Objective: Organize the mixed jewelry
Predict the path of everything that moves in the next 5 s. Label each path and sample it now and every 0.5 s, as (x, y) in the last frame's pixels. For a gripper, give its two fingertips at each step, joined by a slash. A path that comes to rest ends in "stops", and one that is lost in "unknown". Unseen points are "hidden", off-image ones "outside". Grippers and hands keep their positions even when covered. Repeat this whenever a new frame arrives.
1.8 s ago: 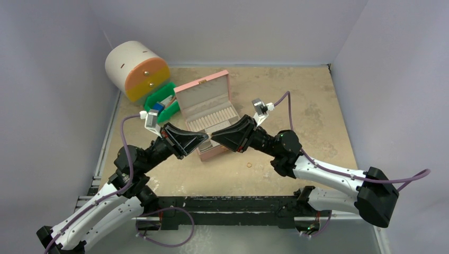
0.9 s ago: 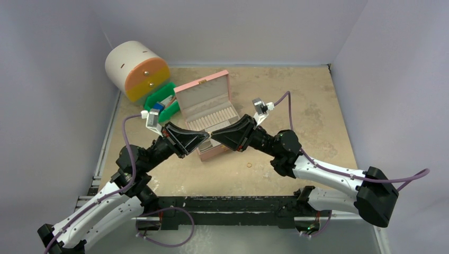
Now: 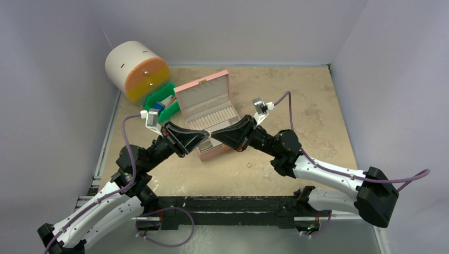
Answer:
small gold ring: (210, 134) (214, 125) (217, 117) hidden hidden hidden hidden hidden (215, 117) stops
robot's left gripper: (208, 131)/(208, 132) (196, 128)/(204, 131) (169, 127)/(182, 129) (164, 130)/(177, 132) stops
robot's right gripper: (212, 134)/(212, 134) (215, 128)/(215, 128) (222, 115)/(222, 115) (219, 113)/(219, 113) (217, 115)/(217, 115) (216, 117)/(216, 117) (215, 117)/(215, 117) (213, 117)/(218, 115) (226, 118)/(232, 116) (249, 148)/(254, 147) (251, 159)/(255, 159)

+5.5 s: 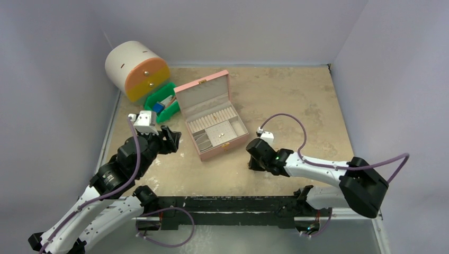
small gold ring: (249, 165) hidden hidden hidden hidden hidden hidden (217, 161) stops
robot's left gripper: (165, 131)/(179, 132) (165, 131)/(179, 132) (165, 131)/(179, 132) (165, 131)/(179, 132) (165, 131)/(179, 132) (165, 131)/(179, 132) (179, 137)/(191, 138) (203, 155)/(212, 156) (212, 160)/(216, 160) stops
robot's right gripper: (250, 164)/(253, 164) (250, 163)/(254, 164) (249, 163)/(252, 164) (250, 165)/(252, 166) (248, 167)/(248, 167) (246, 169)/(246, 169) (237, 164)/(237, 164) (222, 158)/(222, 158) (218, 161)/(218, 161) stops

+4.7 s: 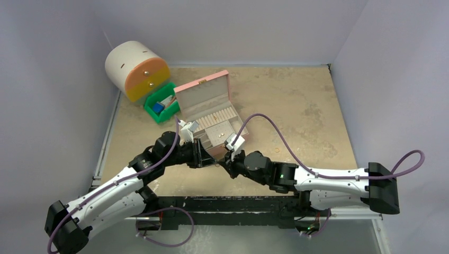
small gold ring: (216, 163) (217, 163) (217, 162) (217, 158) (213, 150) (213, 149) (212, 147) (212, 147) (212, 139) (212, 130) (215, 122)
robot's left gripper: (215, 161)/(217, 161) (217, 161)/(217, 161) (217, 161)/(218, 161) (216, 157)/(217, 157) (212, 148)/(212, 149) (210, 146)/(210, 147) (210, 146)/(210, 146) (209, 145)/(209, 145) (209, 145)/(209, 145) (200, 139)/(205, 142) (181, 136)/(190, 139)
robot's right gripper: (218, 161)/(218, 161) (218, 161)/(218, 161) (219, 161)/(219, 161) (220, 164)/(225, 159) (221, 161)/(225, 156) (218, 159)/(220, 152) (214, 152)/(215, 145) (213, 149)/(214, 145) (213, 147)/(213, 147) (215, 137)/(215, 137) (218, 121)/(218, 121)

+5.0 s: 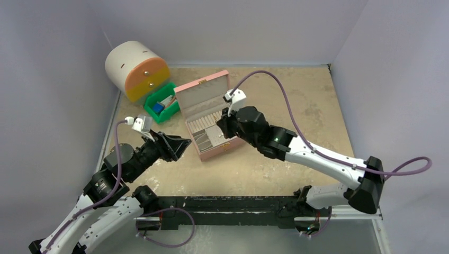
robot's left gripper: (181, 136)/(190, 139) (173, 136)/(183, 138) stops
robot's right gripper: (218, 121)/(218, 121) (220, 115)/(220, 115) (215, 117)/(215, 117) (214, 119)/(214, 119) (214, 119)/(214, 119) (213, 119)/(213, 119) (211, 118)/(215, 116) (224, 116)/(229, 114) (259, 136)/(264, 136) (276, 148)/(281, 149) (279, 146)/(283, 147)

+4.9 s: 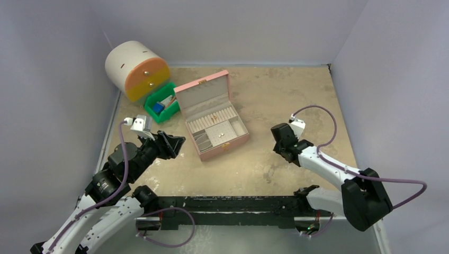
small gold ring: hidden hidden hidden hidden hidden hidden (236, 145) (213, 148) stops
robot's left gripper: (173, 135)/(184, 137) (173, 135)/(184, 137) (173, 135)/(184, 137) (173, 135)/(184, 137) (173, 135)/(184, 137) (178, 136)/(188, 138) (190, 139)/(199, 141) (199, 149)/(207, 149) (206, 150)/(210, 149) (210, 149)/(211, 149) (211, 148)/(211, 148)
robot's right gripper: (279, 146)/(283, 148) (279, 148)/(282, 149) (278, 149)/(281, 150) (279, 148)/(279, 148) (277, 146)/(277, 146) (267, 141)/(267, 141) (238, 143)/(238, 143) (214, 146)/(214, 146) stops

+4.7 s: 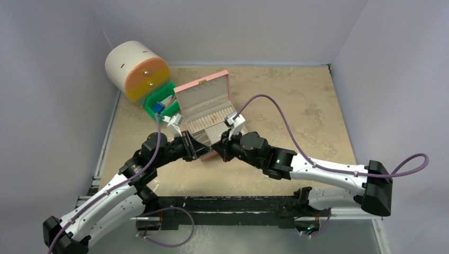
small gold ring: (210, 147) (212, 151) (215, 154) (216, 160) (215, 164) (214, 164) (214, 164) (213, 164) (213, 164) hidden hidden
robot's left gripper: (211, 148)/(212, 148) (211, 149)/(211, 149) (213, 153)/(213, 153) (215, 160)/(215, 160) (214, 163)/(214, 163) (214, 163)/(214, 164) (214, 164)/(214, 164) (213, 164)/(213, 164) (211, 159)/(213, 164) (200, 150)/(204, 154) (187, 141)/(194, 144)
robot's right gripper: (212, 145)/(212, 145) (213, 146)/(213, 146) (215, 155)/(220, 150) (218, 167)/(220, 161) (216, 167)/(218, 162) (215, 166)/(216, 163) (214, 165)/(215, 163) (214, 164)/(214, 164) (216, 163)/(216, 163) (221, 148)/(221, 148) (226, 124)/(226, 124)

